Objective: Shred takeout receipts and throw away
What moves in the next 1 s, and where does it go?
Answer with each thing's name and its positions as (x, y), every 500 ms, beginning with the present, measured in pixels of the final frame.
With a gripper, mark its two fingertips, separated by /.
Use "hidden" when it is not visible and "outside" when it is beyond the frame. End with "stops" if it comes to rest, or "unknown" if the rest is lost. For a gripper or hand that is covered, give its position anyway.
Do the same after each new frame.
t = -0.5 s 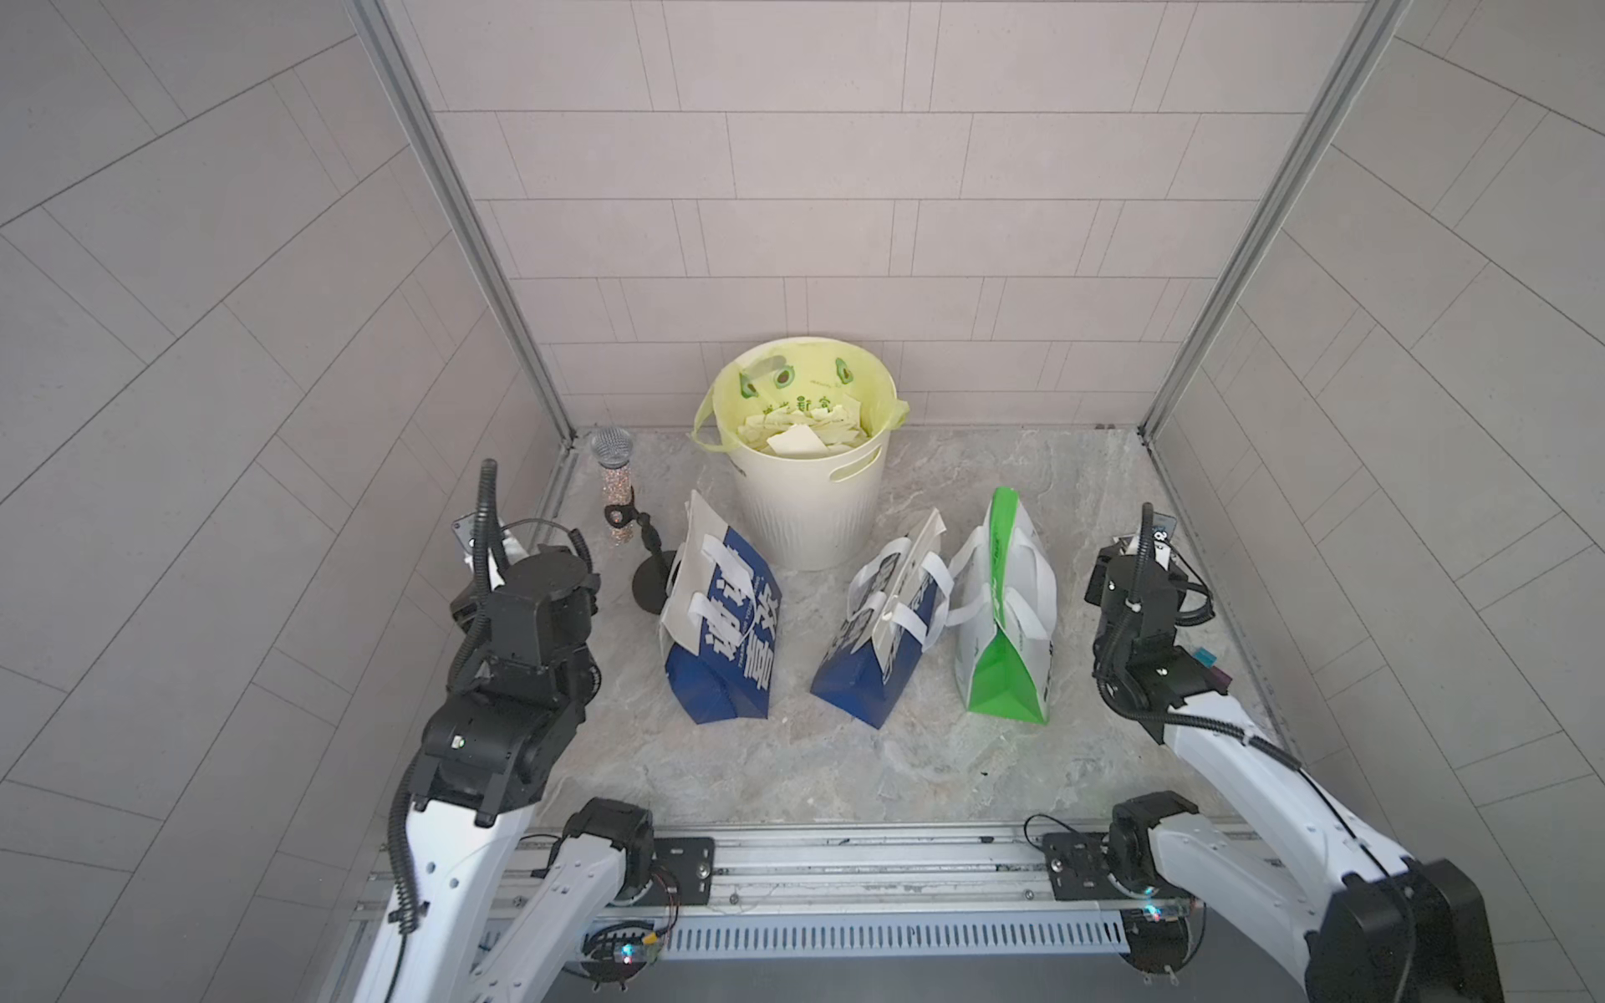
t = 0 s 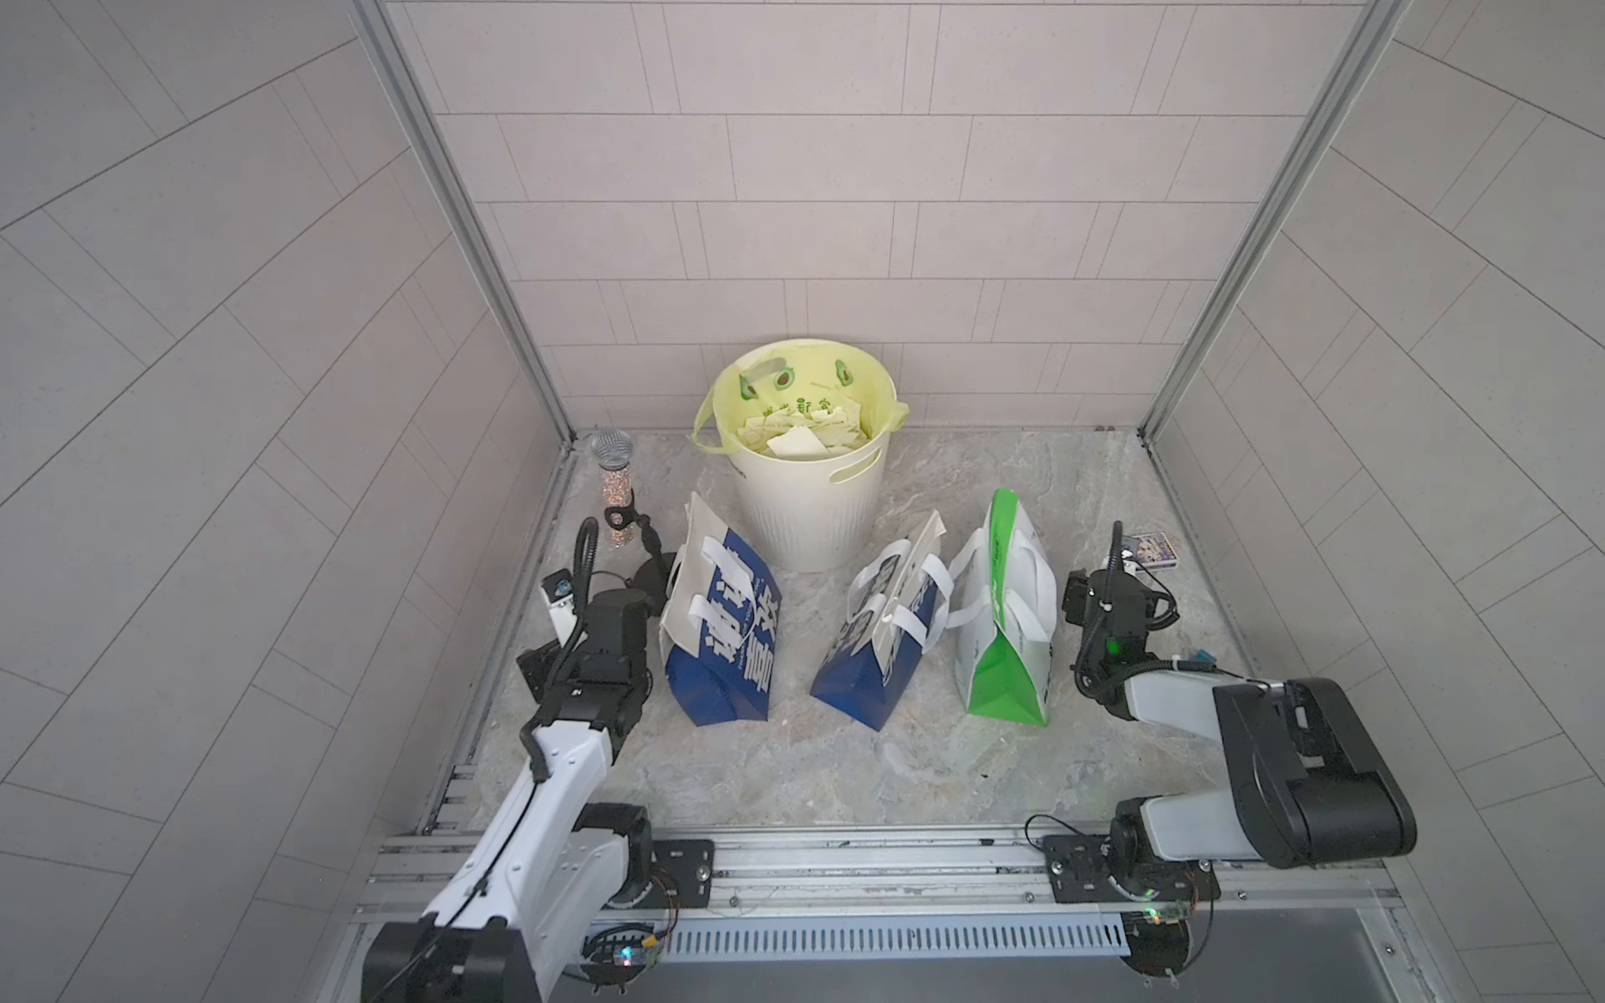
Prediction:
left gripper: (544, 654)/(617, 622) (594, 617)/(665, 567) (602, 589)/(672, 559)

